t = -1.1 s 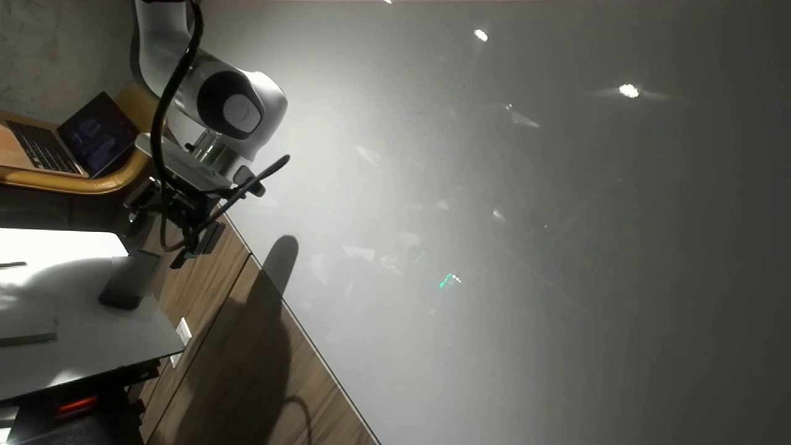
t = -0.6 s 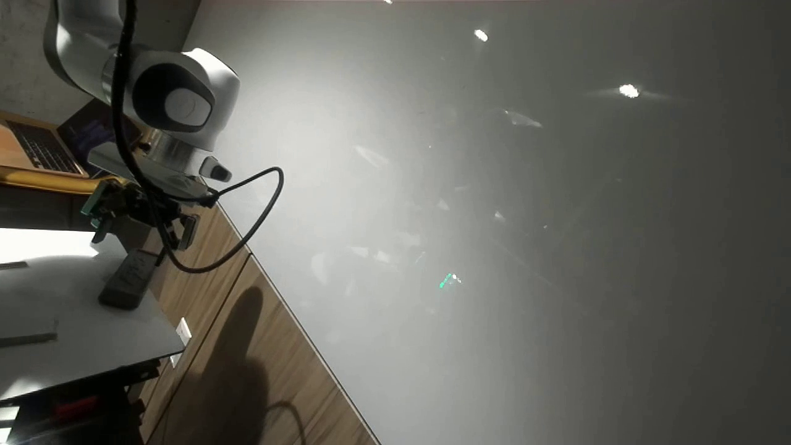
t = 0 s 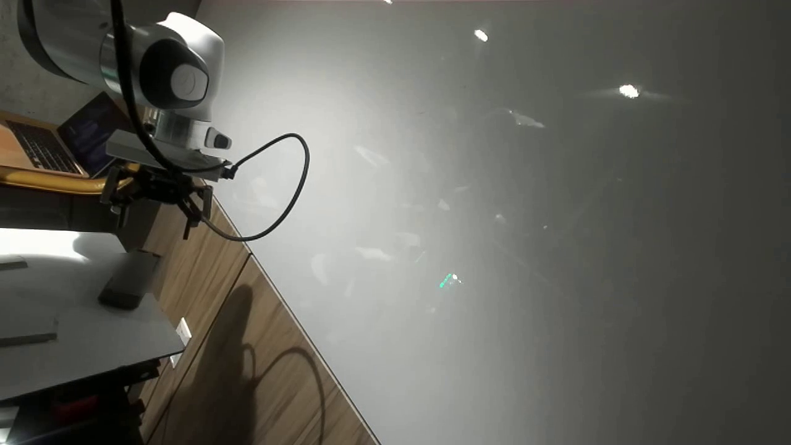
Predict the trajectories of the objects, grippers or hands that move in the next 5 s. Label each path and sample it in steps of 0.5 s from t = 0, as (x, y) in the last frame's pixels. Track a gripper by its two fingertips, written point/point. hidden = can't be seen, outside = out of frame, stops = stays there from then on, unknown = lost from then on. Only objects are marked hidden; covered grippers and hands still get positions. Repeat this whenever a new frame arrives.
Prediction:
black rectangular box: (130, 279) (130, 279) (130, 279) (130, 279) (132, 278) (124, 274) (112, 268) (116, 272) (127, 279) (135, 282) (136, 283)
gripper: (184, 237)/(126, 228) (181, 258)/(122, 248) (177, 274)/(116, 264) (167, 280)/(110, 271) (157, 281)/(123, 275) (147, 280)/(114, 271) (124, 273)/(97, 260) (128, 277)/(106, 263) (139, 287)/(122, 273) (145, 290)/(130, 275) (146, 291)/(131, 276)

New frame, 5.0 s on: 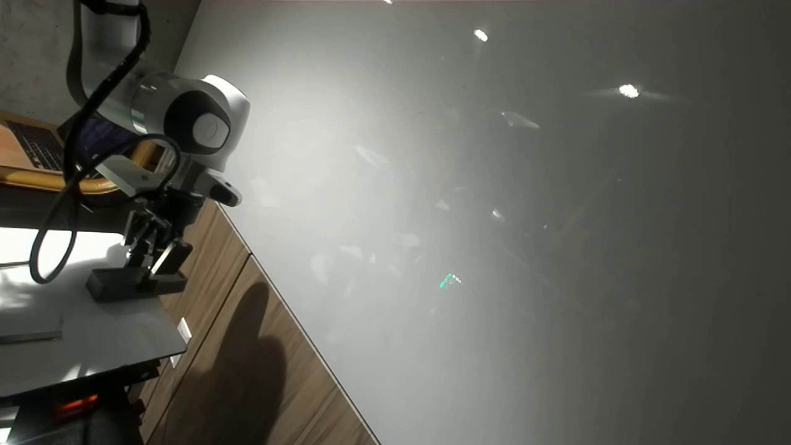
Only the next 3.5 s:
gripper: (146, 291)/(131, 276) (147, 296)/(122, 272) (155, 290)/(128, 267) (187, 238)/(155, 217) (204, 184)/(171, 161) (209, 175)/(177, 153) stops

